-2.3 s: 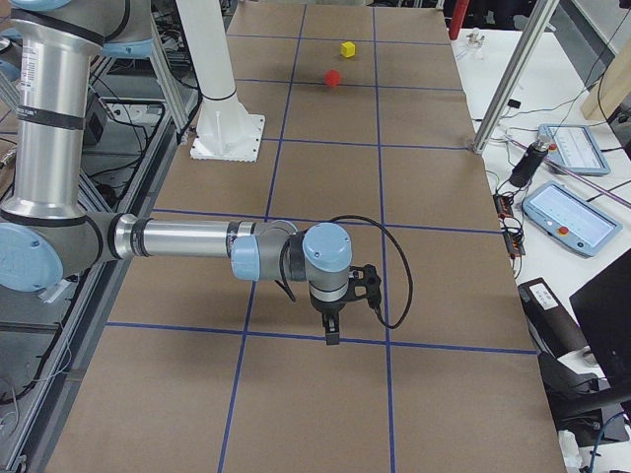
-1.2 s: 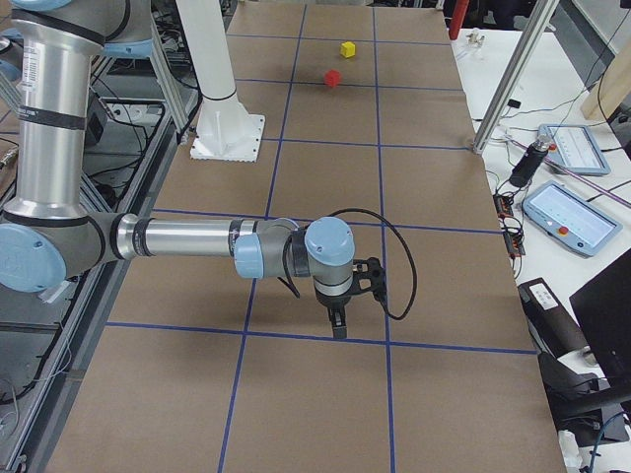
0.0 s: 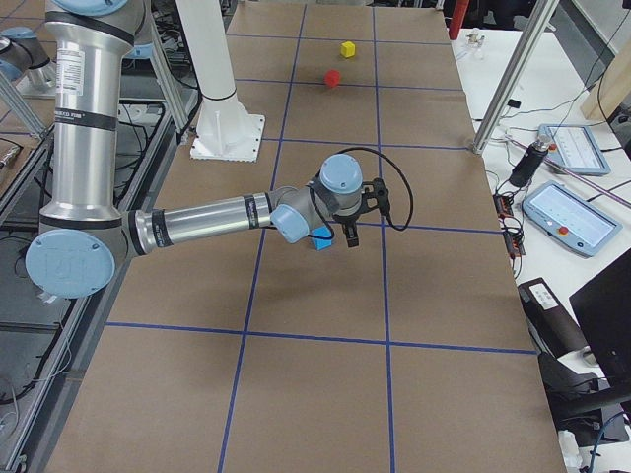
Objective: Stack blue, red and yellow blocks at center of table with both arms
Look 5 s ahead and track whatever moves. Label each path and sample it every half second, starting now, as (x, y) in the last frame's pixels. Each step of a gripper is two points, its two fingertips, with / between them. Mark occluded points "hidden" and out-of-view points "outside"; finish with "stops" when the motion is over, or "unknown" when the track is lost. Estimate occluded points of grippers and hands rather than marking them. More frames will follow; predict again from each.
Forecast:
blue block: (321, 238) (321, 238) (322, 238) (324, 232) (326, 226) (342, 192) (354, 159) (357, 141) (356, 140) (355, 139) hidden
robot's right gripper: (345, 213)/(352, 242) (330, 218)/(338, 241) (314, 222)/(324, 243) (313, 231)/(322, 250) (317, 225)/(323, 237) (335, 194)/(339, 205) (347, 153)/(347, 163) (353, 138)/(352, 146) (350, 139)/(350, 147) (351, 132)/(351, 147) (369, 122)/(368, 138)

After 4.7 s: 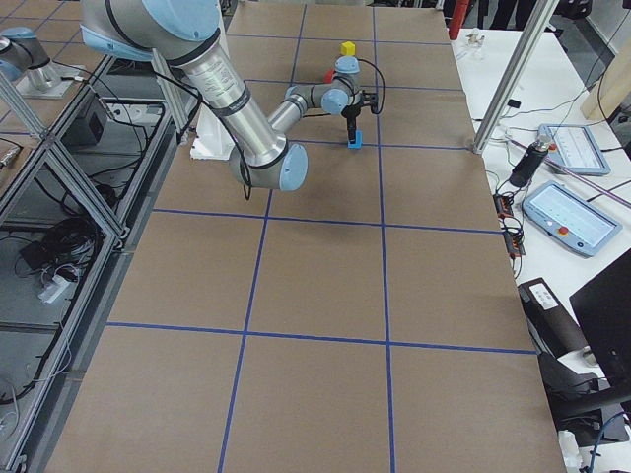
red block: (332, 78) (332, 78) (332, 78) (332, 78) (332, 78) (332, 78) (332, 78) (335, 77) (341, 74) (347, 89) (353, 108)
robot's left gripper: outside outside (375, 20)/(365, 27) (362, 44)/(352, 51) (347, 60)/(336, 67) (340, 68)/(330, 76) (334, 76)/(324, 84) (333, 79)/(327, 85) (340, 74)/(334, 80) (349, 83)/(345, 90) (354, 108)/(351, 116)
robot's right gripper: (353, 129)/(353, 144) (379, 124)/(380, 141) (405, 160)/(411, 180) (406, 219)/(420, 244) (391, 261)/(408, 289) (389, 265)/(406, 293) (388, 267)/(404, 295) (388, 267)/(404, 295) (382, 277)/(397, 307) (363, 303)/(374, 336) (361, 310)/(370, 343)

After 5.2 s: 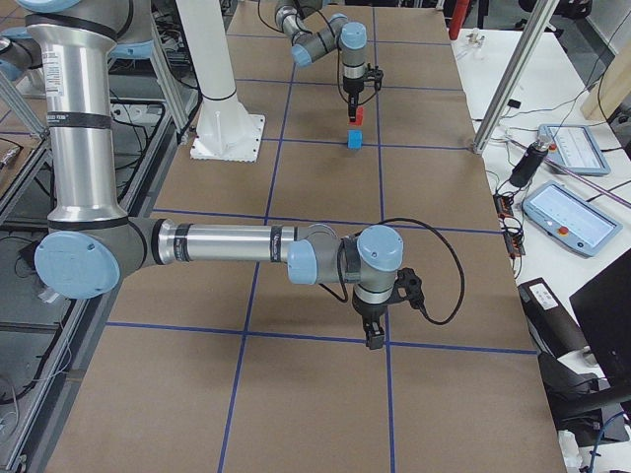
red block: (356, 116) (357, 122) stops
robot's left gripper: (354, 115)/(353, 124) (357, 125)/(356, 133) (355, 127)/(355, 135) (354, 128)/(353, 136) (354, 128)/(353, 136) (355, 128)/(354, 136) (357, 128)/(356, 138) (357, 123)/(355, 136) (356, 102)/(352, 115) (365, 60)/(356, 71) (360, 35)/(349, 43)

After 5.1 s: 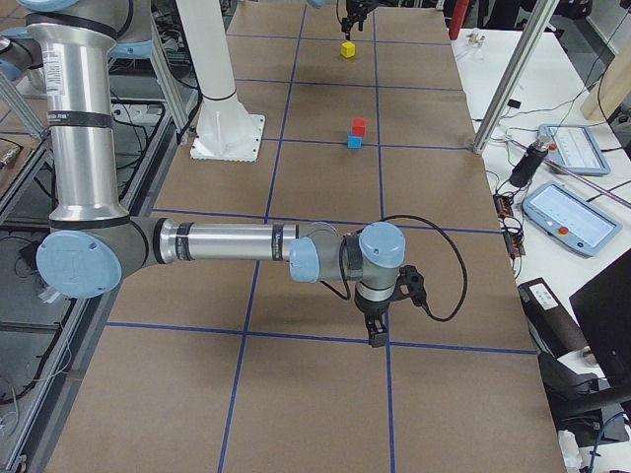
yellow block: (348, 49) (348, 49) (348, 49) (348, 49) (348, 49) (348, 49) (352, 50) (364, 55) (362, 77) (360, 99) (360, 111)
robot's left gripper: (358, 35)/(347, 43) (354, 40)/(342, 47) (353, 42)/(341, 49) (353, 43)/(341, 50) (352, 46)/(340, 53) (349, 51)/(340, 56) (351, 52)/(344, 55) (366, 55)/(362, 59) (358, 79)/(356, 85) (358, 103)/(358, 110) (360, 110)/(360, 118)

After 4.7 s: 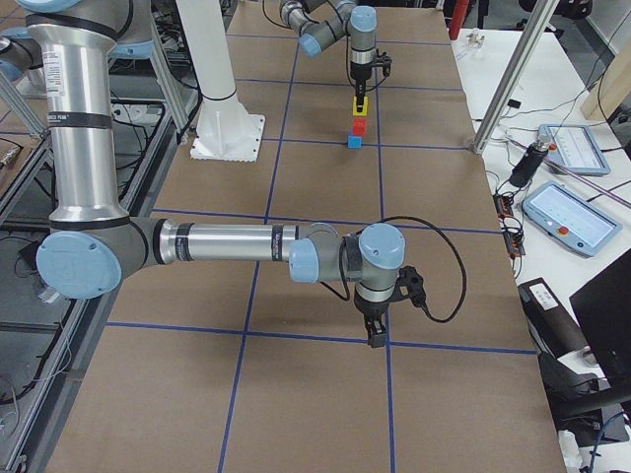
robot's left gripper: (359, 106)/(359, 114) (359, 111)/(359, 119) (358, 110)/(357, 123) (358, 105)/(356, 119) (359, 76)/(353, 88) (368, 32)/(359, 42) (358, 6)/(351, 17) outside/(340, 9) outside/(335, 2) stops
robot's right gripper: (363, 308)/(372, 342) (362, 309)/(372, 342) (362, 309)/(372, 342) (361, 310)/(370, 343) (355, 314)/(364, 348) (348, 320)/(355, 354) stops

